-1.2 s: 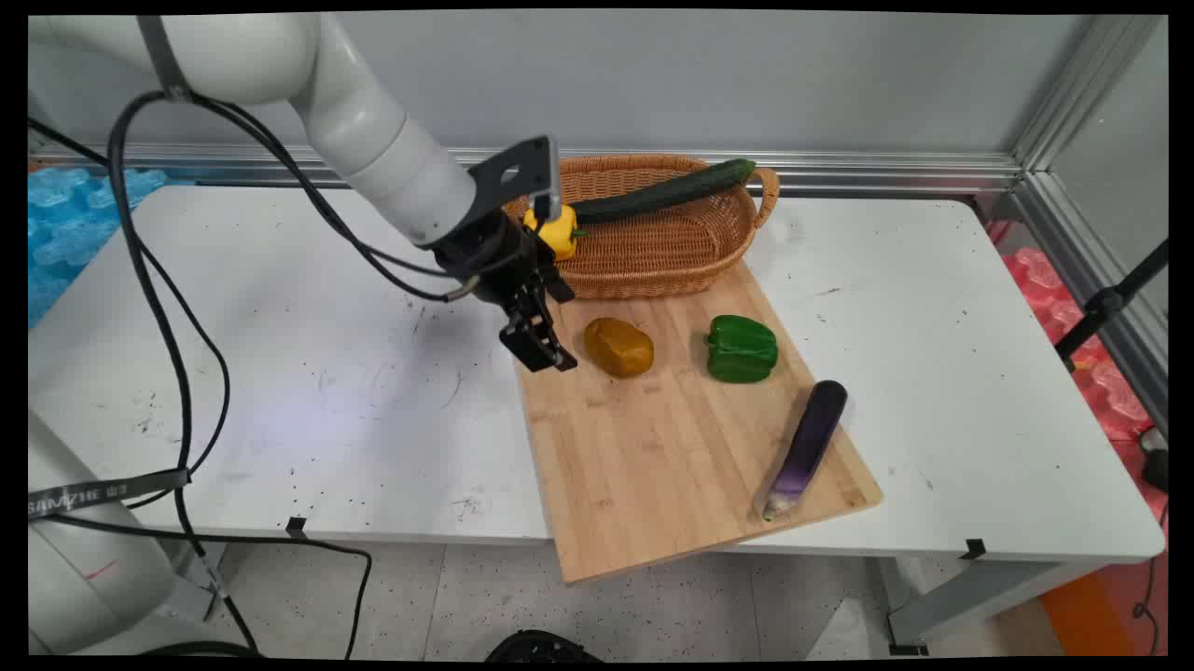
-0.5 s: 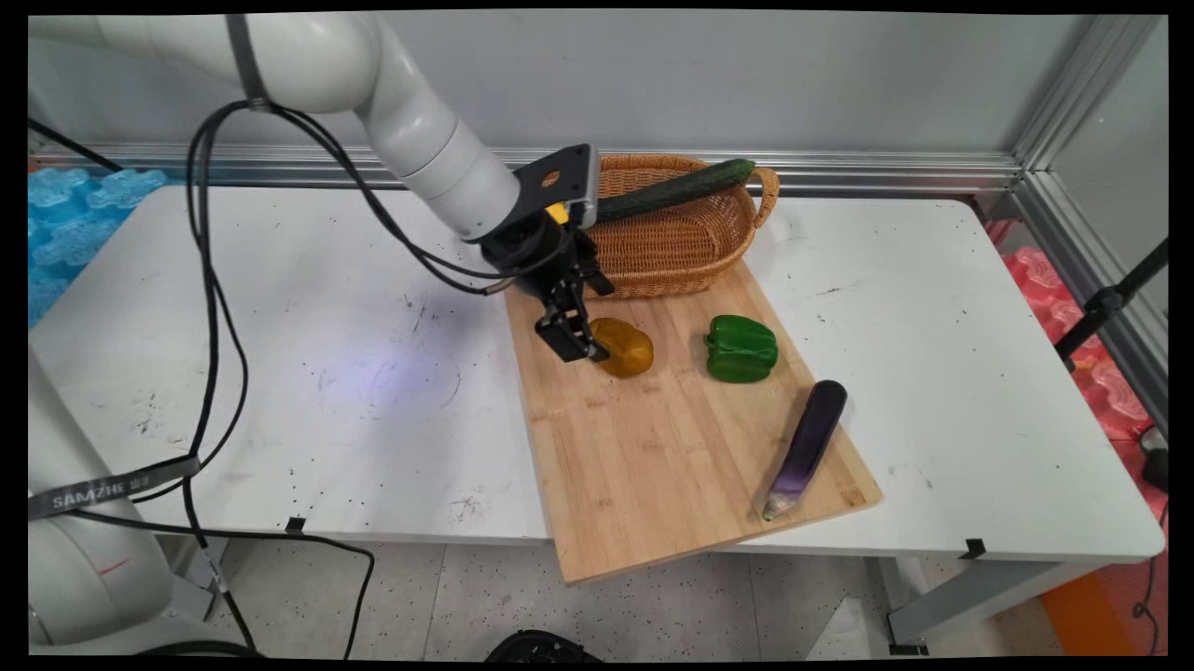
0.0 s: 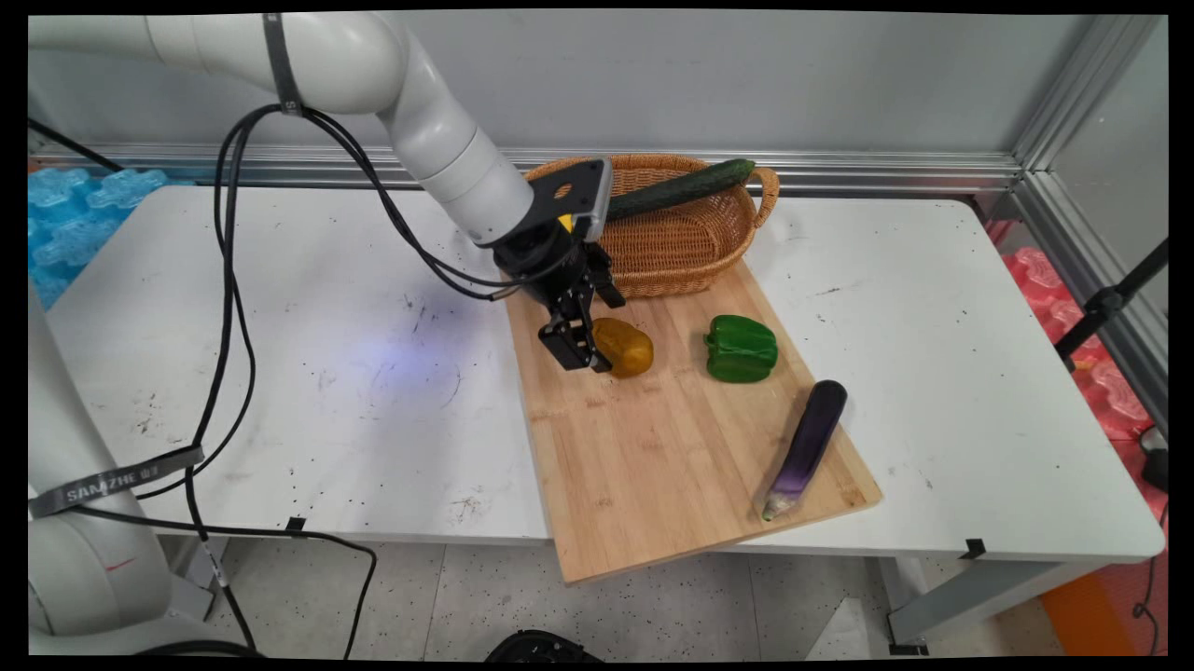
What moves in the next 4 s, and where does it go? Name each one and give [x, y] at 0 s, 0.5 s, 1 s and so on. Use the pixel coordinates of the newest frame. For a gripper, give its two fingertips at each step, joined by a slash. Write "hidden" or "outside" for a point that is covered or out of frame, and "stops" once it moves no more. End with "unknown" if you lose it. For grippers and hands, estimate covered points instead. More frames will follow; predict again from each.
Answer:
brown potato: [618, 347] [616, 347] [617, 349] [627, 348] [641, 328] [655, 278] [655, 224] [646, 206] [677, 206]
black robot gripper: [604, 367]/[618, 304] [602, 376]/[616, 311] [604, 378]/[615, 319] [618, 370]/[622, 323] [632, 351]/[634, 304] [647, 303]/[645, 257] [648, 249]/[644, 204] [640, 231]/[634, 188] [636, 236]/[630, 186]

